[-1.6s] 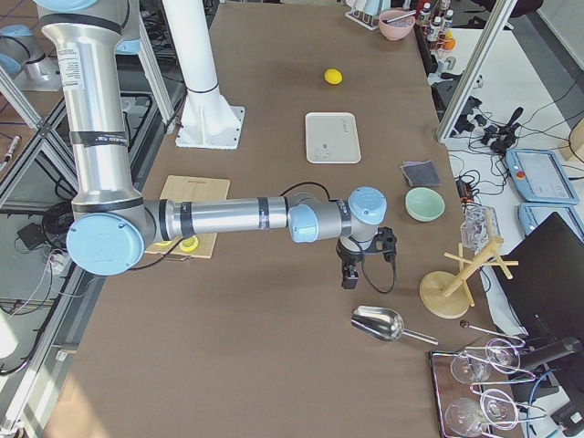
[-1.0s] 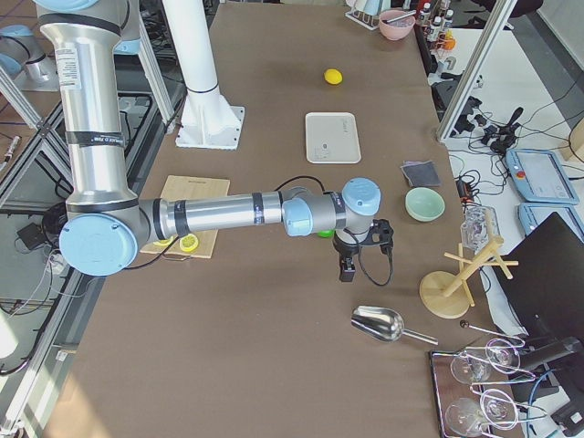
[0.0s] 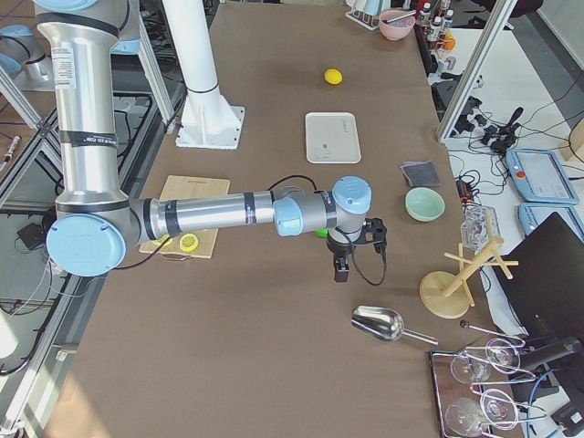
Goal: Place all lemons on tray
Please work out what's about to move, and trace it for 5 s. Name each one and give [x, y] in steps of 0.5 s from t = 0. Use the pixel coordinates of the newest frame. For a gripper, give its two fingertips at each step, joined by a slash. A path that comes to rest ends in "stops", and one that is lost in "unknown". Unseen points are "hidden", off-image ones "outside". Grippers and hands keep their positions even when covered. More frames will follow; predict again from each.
yellow lemon: [333, 77] [333, 77] [333, 77] [333, 77] [333, 77] [333, 77] [333, 77] [333, 77] [336, 81] [338, 86] [330, 108]
robot's left gripper: outside outside outside/[338, 4] [341, 25]/[336, 31] [340, 49]/[333, 56] [339, 61]/[333, 68] [336, 66]/[332, 74] [333, 70]/[329, 77] [332, 75]/[330, 80] [334, 82]/[336, 87] [325, 108]/[329, 112]
robot's right gripper: [335, 250]/[338, 278] [332, 246]/[335, 274] [337, 225]/[339, 250] [337, 204]/[340, 226] [333, 200]/[337, 221] stops

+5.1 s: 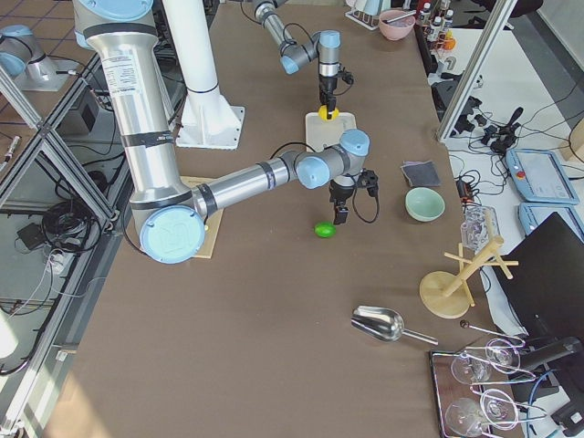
green lemon: [325, 229] [325, 229] [325, 229] [325, 229] [325, 229] [323, 224] [320, 219] [323, 197] [326, 174] [329, 151] [329, 150]
robot's left gripper: [324, 110]/[328, 115] [323, 109]/[330, 116] [346, 79]/[351, 85] [356, 52]/[356, 59] [355, 50]/[355, 58] [355, 51]/[355, 58] [355, 51]/[355, 58] [355, 50]/[355, 58] [355, 50]/[355, 58] [355, 50]/[356, 57] [361, 34]/[360, 41]
robot's right gripper: [332, 202]/[336, 223] [333, 203]/[336, 224] [333, 207]/[336, 228] [330, 212]/[334, 232] [329, 221]/[333, 241] [325, 223]/[328, 239] [320, 215]/[321, 228] [328, 173]/[327, 184] [332, 142]/[329, 153] [337, 140]/[333, 156] [355, 166]/[353, 184]

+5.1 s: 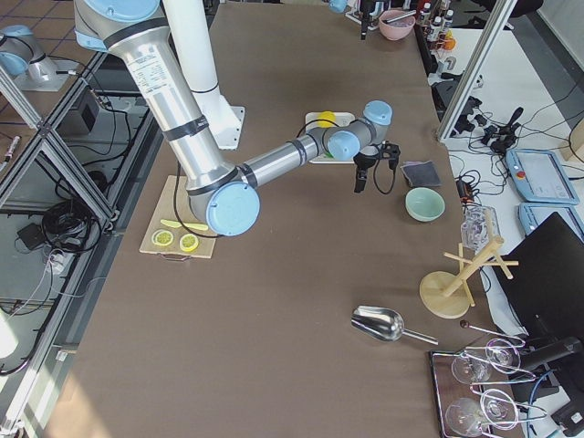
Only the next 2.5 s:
robot's left gripper: [362, 29]/[361, 36] outside/[361, 5] outside stops
robot's right gripper: [357, 171]/[356, 190] [360, 213]/[361, 238] [352, 247]/[356, 276] [329, 275]/[330, 306] [325, 279]/[325, 310] [325, 278]/[326, 309]

